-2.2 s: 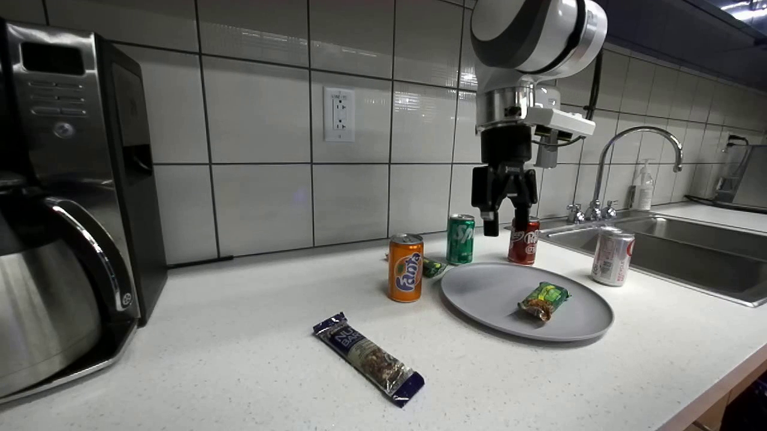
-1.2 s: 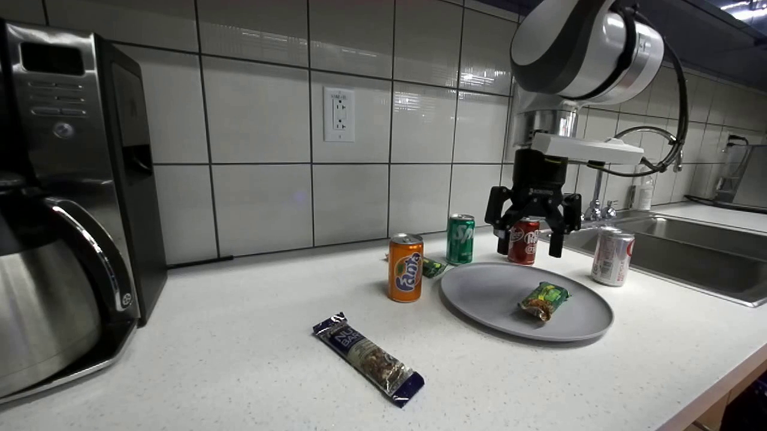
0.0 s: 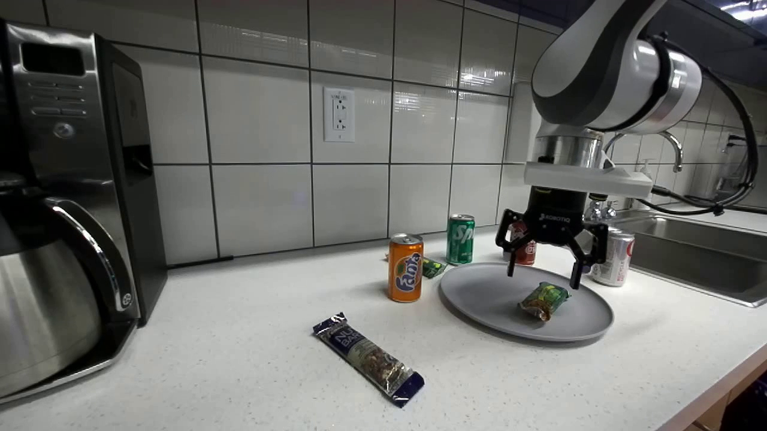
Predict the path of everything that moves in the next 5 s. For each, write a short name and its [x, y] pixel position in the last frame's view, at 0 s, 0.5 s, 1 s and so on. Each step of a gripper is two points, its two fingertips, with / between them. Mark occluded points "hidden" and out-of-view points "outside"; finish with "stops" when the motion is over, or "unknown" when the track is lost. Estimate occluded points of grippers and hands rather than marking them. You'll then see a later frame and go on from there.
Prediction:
green snack bar packet: [544, 300] [544, 300] [544, 300] [544, 300] [544, 300] [542, 301] [540, 301] [542, 293] [564, 287] [609, 287] [640, 292]
gripper: [571, 287]/[512, 276] [588, 292]/[527, 284] [593, 294]/[532, 287] [585, 296]/[526, 291] [572, 296]/[515, 291] [563, 300]/[517, 296] [550, 301]/[525, 299] [550, 293]/[525, 291] [571, 286]/[545, 283] [613, 287]/[583, 283] [671, 293]/[639, 289]

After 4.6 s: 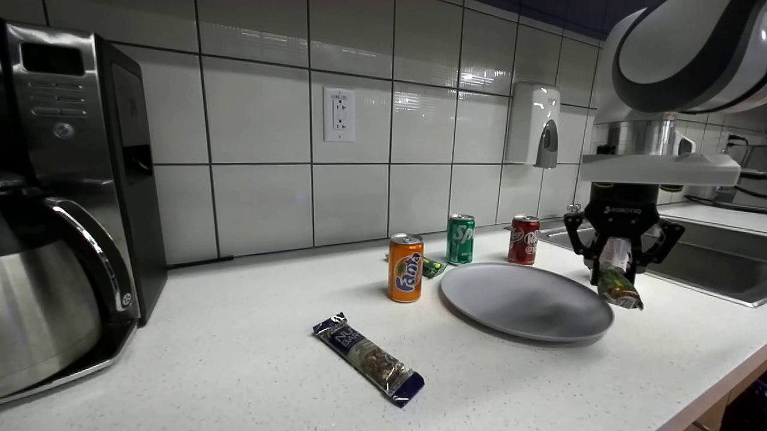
green snack bar packet: [618, 287] [645, 293] [672, 300] [696, 306] [693, 317] stops
gripper: [624, 288]/[594, 284] [680, 294]/[648, 290] [706, 296]/[673, 292] [705, 307]/[674, 303] [715, 311]/[664, 305] [718, 300]/[649, 292] [705, 282]/[639, 273] [697, 267]/[633, 257] [682, 249]/[623, 240] [668, 241]/[612, 234] [656, 238]/[602, 232]

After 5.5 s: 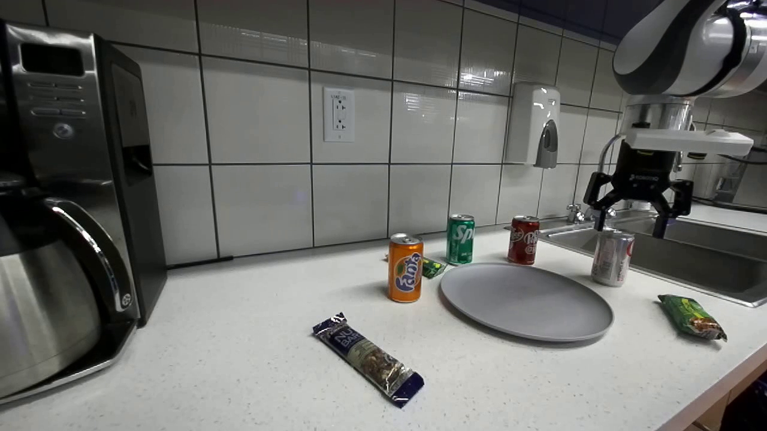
silver soda can: [612, 256] [612, 256] [612, 256] [612, 256] [610, 256] [610, 255] [609, 252] [605, 246] [598, 246] [587, 246] [574, 248]
gripper: [656, 238]/[602, 232] [652, 240]/[599, 235] [645, 248]/[593, 244] [641, 248]/[590, 244] [631, 252]/[589, 249] [626, 254]/[593, 251] [627, 253]/[594, 251] [621, 248]/[588, 246] [613, 246]/[581, 246] [600, 244]/[568, 246] [585, 244]/[554, 246]

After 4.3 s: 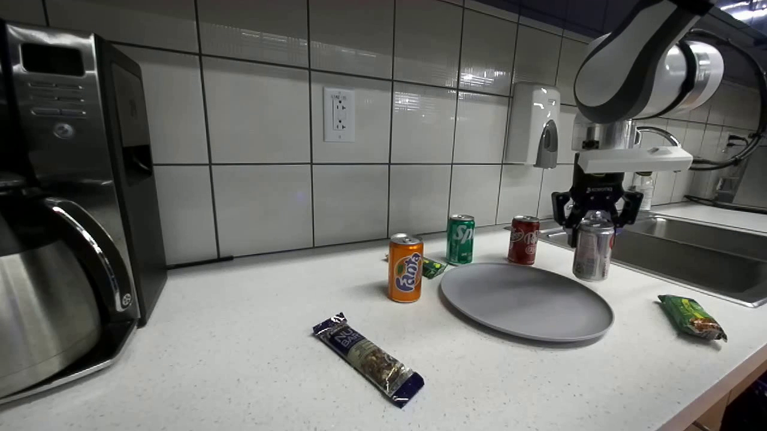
silver soda can: [593, 247] [580, 245] [567, 251] [568, 258] [570, 268] stops
gripper: [606, 246]/[574, 247] [593, 243]/[561, 244] [579, 247]/[548, 250] [581, 255]/[548, 257] [584, 262]/[551, 264] [593, 256]/[544, 258] [597, 247]/[547, 248] [597, 237]/[549, 237] [581, 232]/[538, 234] [566, 230]/[526, 233] [548, 232]/[511, 233]

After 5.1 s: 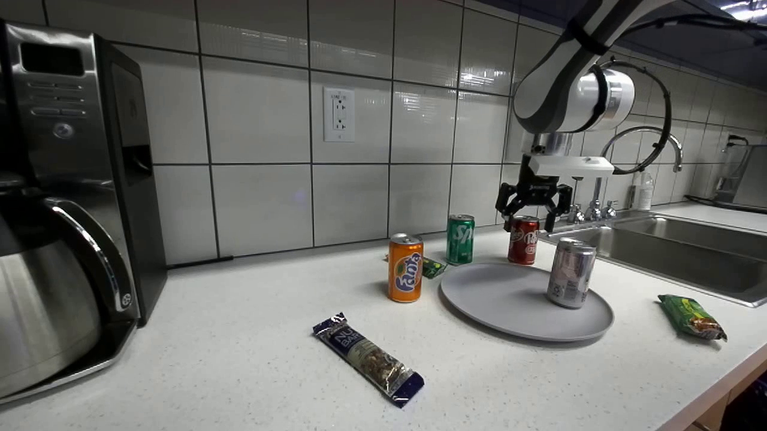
red Dr Pepper can: [524, 239] [524, 239] [522, 239] [520, 238] [519, 236] [517, 234] [516, 235] [515, 244] [512, 253] [511, 259] [520, 268]
gripper: [546, 231]/[510, 232] [542, 232]/[507, 233] [533, 236]/[510, 237] [533, 236]/[509, 237] [530, 233]/[506, 234] [527, 230]/[503, 231] [527, 230]/[503, 231] [526, 238]/[501, 240] [523, 246]/[497, 249] [521, 253]/[495, 256] [528, 260]/[502, 264]

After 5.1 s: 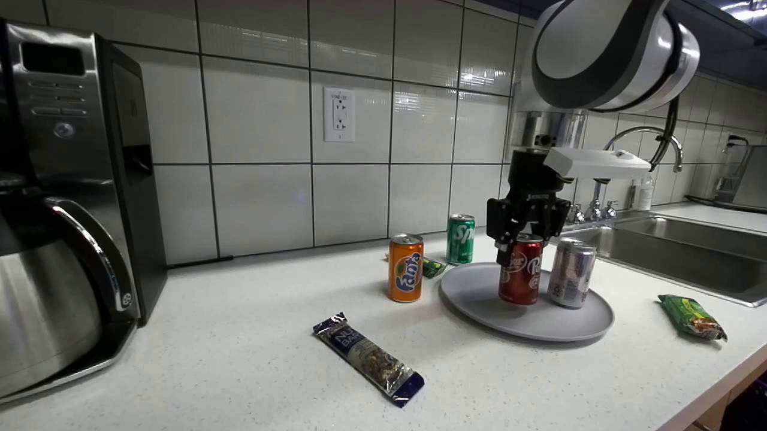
red Dr Pepper can: [521, 269] [531, 277] [536, 283] stops
gripper: [531, 261]/[504, 265] [541, 268]/[514, 272] [545, 273]/[517, 277] [552, 264]/[511, 270] [545, 246]/[505, 251] [539, 235]/[501, 239] [541, 236]/[504, 240] [544, 230]/[508, 236] [531, 230]/[496, 235] [514, 230]/[482, 236] [496, 225]/[466, 231]

